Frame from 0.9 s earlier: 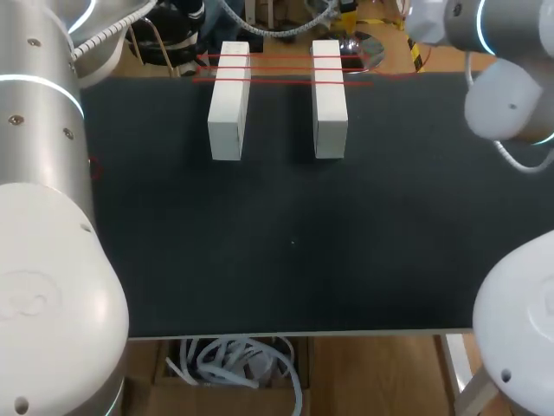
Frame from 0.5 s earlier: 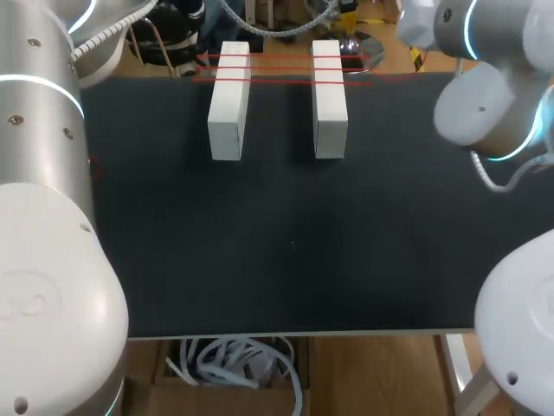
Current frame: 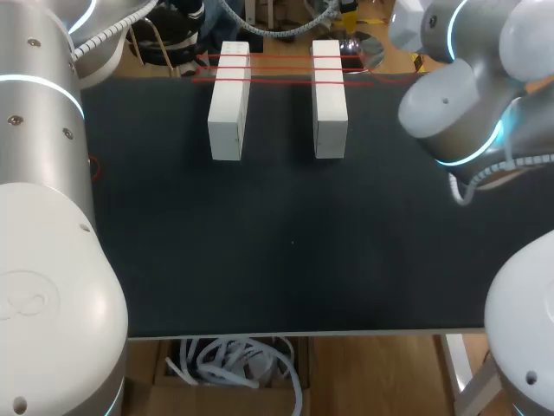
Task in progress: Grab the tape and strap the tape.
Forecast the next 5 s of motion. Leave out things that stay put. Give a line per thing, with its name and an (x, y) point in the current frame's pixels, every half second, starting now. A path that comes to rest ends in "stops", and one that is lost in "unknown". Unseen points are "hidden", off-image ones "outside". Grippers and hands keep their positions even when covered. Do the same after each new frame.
robot's right gripper: (401, 25) (396, 27) (388, 26) (388, 26) (387, 25) (385, 23) (388, 25) (384, 27) (380, 27) stops

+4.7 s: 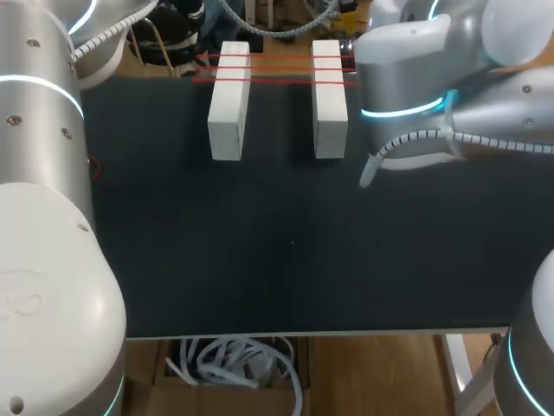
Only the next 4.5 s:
robot's right gripper: (377, 27) (374, 28) (372, 28) (369, 26) (368, 25) (365, 25) (364, 25) (367, 27) (376, 31) (417, 34)

